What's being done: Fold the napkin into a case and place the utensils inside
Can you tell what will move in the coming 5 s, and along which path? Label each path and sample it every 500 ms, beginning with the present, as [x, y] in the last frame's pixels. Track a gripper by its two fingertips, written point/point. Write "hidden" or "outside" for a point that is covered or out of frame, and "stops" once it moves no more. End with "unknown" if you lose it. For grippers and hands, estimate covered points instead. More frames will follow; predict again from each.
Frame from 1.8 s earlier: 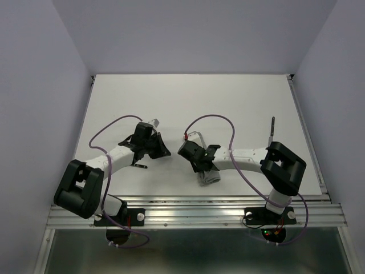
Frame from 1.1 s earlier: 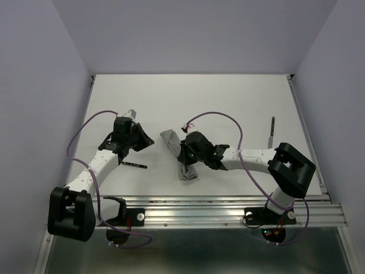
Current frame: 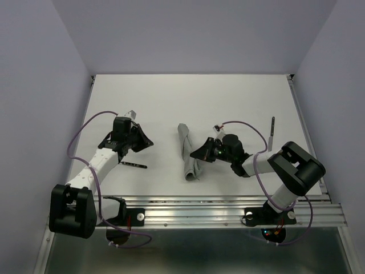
grey cloth napkin: [189, 152] [192, 154] [196, 152] [198, 151] [201, 149] [203, 148] [205, 146] [208, 143] stops
robot's left gripper: [152, 143]/[152, 143] [157, 144]/[157, 144] [183, 133]/[183, 133] [193, 135]/[193, 135] [192, 135]/[192, 135] [191, 126]/[191, 126] [170, 125]/[170, 125] [161, 126]/[161, 126] [161, 127]/[161, 127] [162, 129]/[164, 129] [163, 126]/[165, 125]
robot's right gripper: [190, 155]/[190, 155] [194, 155]/[196, 156] [204, 153]/[212, 154] [201, 168]/[201, 168] [208, 170]/[208, 170] [219, 163]/[219, 163] [205, 163]/[205, 163] [218, 158]/[218, 158] [253, 122]/[267, 130] [269, 127]/[279, 133] [268, 128]/[269, 128]

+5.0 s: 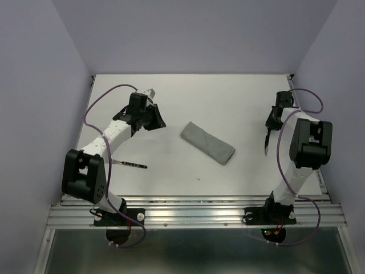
black-handled knife: [269, 135] [247, 139] [248, 143] [247, 144] [247, 143] [248, 143] [252, 132] [232, 142] [229, 148] [227, 153] [226, 153]
robot's left gripper: [163, 126]/[165, 125] [164, 125]/[166, 125] [166, 126]/[168, 125] [166, 126]/[168, 125] [166, 126]/[168, 125] [166, 126]/[168, 125] [183, 125]/[185, 125] [190, 129]/[191, 129] [190, 131]/[191, 131] [191, 131]/[191, 131] [181, 121]/[182, 121]
robot's right gripper: [268, 128]/[270, 128] [246, 130]/[247, 130] [245, 132]/[248, 132] [243, 135]/[253, 133] [245, 138]/[252, 138] [249, 137]/[249, 137] [247, 125]/[248, 124] [227, 137]/[227, 137] [223, 146]/[223, 146] [220, 150]/[220, 150] [220, 149]/[220, 149]

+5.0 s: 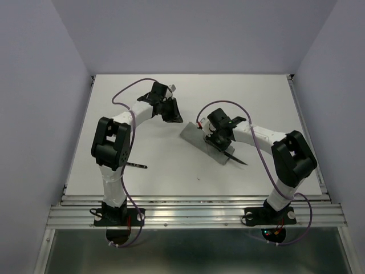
grey cloth napkin: [207, 143] [207, 143] [208, 143] [209, 143] [210, 142] [211, 140] [212, 138] stops
black-handled knife: [226, 153] [227, 153] [228, 153] [225, 150] [220, 146] [218, 142] [217, 139] [217, 137] [217, 137] [220, 138] [220, 138]
robot's left gripper: [181, 121]/[182, 121] [181, 127]/[182, 127] [183, 130]/[184, 130] [185, 131]/[186, 131] [186, 132]/[187, 131] [186, 132]/[187, 132] [186, 132]/[187, 132] [187, 132]/[187, 132] [186, 132]/[187, 132] [185, 131]/[186, 131] [180, 128]/[181, 127]
robot's right gripper: [220, 149]/[220, 149] [222, 148]/[223, 147] [222, 149]/[223, 148] [218, 146]/[219, 145] [214, 142]/[214, 141] [211, 139]/[211, 138] [210, 137]/[211, 136] [209, 134]/[210, 133] [211, 134]/[214, 128] [234, 122]/[244, 118] [230, 126]/[234, 126]

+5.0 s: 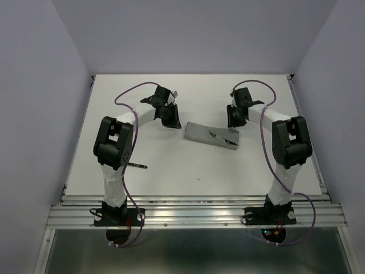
grey cloth napkin: [212, 135] [206, 143] stops
black-handled knife: [220, 138] [213, 149] [211, 151] [211, 151] [211, 151] [210, 150] [210, 150] [211, 149] [214, 146] [214, 143] [214, 142]
robot's right gripper: [229, 126]/[234, 126] [222, 142]/[226, 141] [224, 137]/[231, 136] [210, 151]/[217, 148] [209, 152]/[214, 149] [206, 148]/[210, 145] [206, 146]/[208, 145] [207, 145]/[208, 144] [210, 142]/[210, 141] [210, 139]/[211, 138] [209, 138]/[209, 137]

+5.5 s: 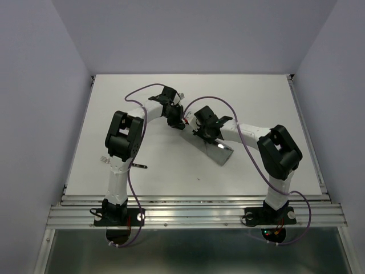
black-handled fork: [124, 163] [124, 163] [124, 163] [124, 163] [124, 163] [124, 163] [124, 163] [124, 155] [124, 150] [123, 150] [128, 149]
robot's left gripper: [185, 129]/[186, 129] [186, 129]/[187, 128] [186, 129]/[187, 128] [186, 129]/[187, 129] [180, 123]/[181, 123] [131, 140]/[140, 134] [134, 166]/[144, 157] [139, 166]/[151, 157] [143, 121]/[155, 115] [122, 135]/[138, 132] [128, 143]/[138, 141]
robot's right gripper: [208, 138]/[209, 137] [206, 137]/[207, 136] [205, 138]/[209, 133] [210, 138]/[214, 133] [214, 135]/[220, 130] [212, 138]/[223, 134] [205, 140]/[216, 135] [203, 144]/[213, 139] [204, 142]/[215, 138] [204, 144]/[215, 139] [202, 141]/[213, 136]

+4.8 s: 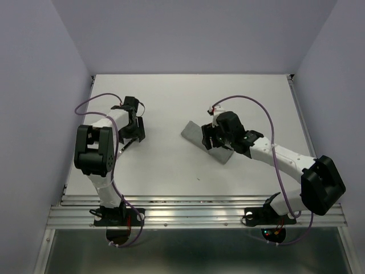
black-handled fork: [123, 150] [136, 147] [146, 153] [157, 158] [165, 163] [165, 163] [168, 164] [187, 155] [211, 150] [225, 156] [230, 161]
robot's left gripper: [124, 143]/[139, 141] [135, 139]/[137, 138] [148, 146]/[149, 145] [154, 150]/[164, 140] [112, 121]/[122, 109] [115, 127]/[125, 116] [118, 128]/[129, 118] [135, 124]/[147, 118] [160, 122]/[172, 117] [176, 128]/[187, 123] [180, 128]/[190, 123]
robot's right gripper: [203, 141]/[214, 136] [202, 141]/[213, 137] [203, 143]/[215, 139] [194, 146]/[205, 141] [159, 163]/[168, 156] [159, 164]/[167, 158] [164, 159]/[164, 159] [180, 151]/[180, 150] [213, 142]/[214, 141] [223, 154]/[224, 154] [227, 156]/[228, 156]

